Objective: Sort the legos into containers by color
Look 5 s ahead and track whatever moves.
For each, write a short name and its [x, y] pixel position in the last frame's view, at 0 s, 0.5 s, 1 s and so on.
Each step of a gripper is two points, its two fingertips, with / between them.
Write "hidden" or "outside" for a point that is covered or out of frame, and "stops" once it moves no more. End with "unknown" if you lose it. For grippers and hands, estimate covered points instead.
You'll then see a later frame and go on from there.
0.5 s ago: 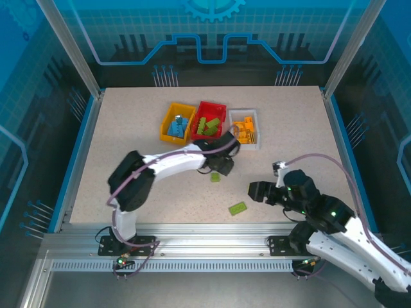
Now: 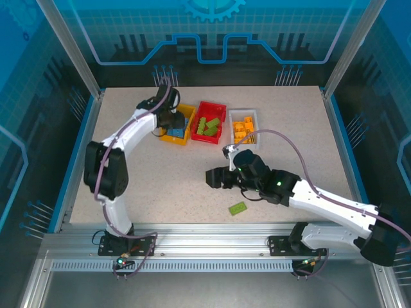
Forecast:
robot's left gripper: [174, 124]/[181, 124] [173, 121]/[185, 120] [167, 122]/[184, 119] [162, 161]/[178, 157] [161, 173]/[176, 169] [165, 168]/[180, 165] [167, 168]/[182, 165] [178, 174]/[194, 174] [218, 197]/[231, 212] [232, 198]/[240, 214] [230, 202]/[236, 216]
robot's right gripper: [207, 174]/[220, 171] [205, 169]/[219, 167] [208, 179]/[225, 178] [211, 177]/[222, 177] [213, 172]/[219, 172] [208, 123]/[213, 124] [202, 123]/[212, 124] [204, 114]/[217, 115] [250, 142]/[267, 142] [269, 165]/[285, 164] [278, 170]/[293, 167]

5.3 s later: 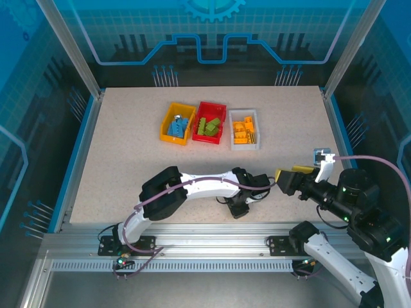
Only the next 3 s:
robot's left gripper: [232, 205]/[236, 214] [214, 162]/[221, 167] [203, 114]/[211, 117] [199, 118]/[214, 122] [167, 116]/[190, 113] [119, 164]/[144, 160] [122, 153]/[145, 149]
robot's right gripper: [278, 170]/[292, 168] [258, 163]/[273, 162] [235, 143]/[249, 144] [236, 143]/[249, 145] [252, 146]/[276, 149] [271, 159]/[294, 159] [271, 148]/[294, 148]

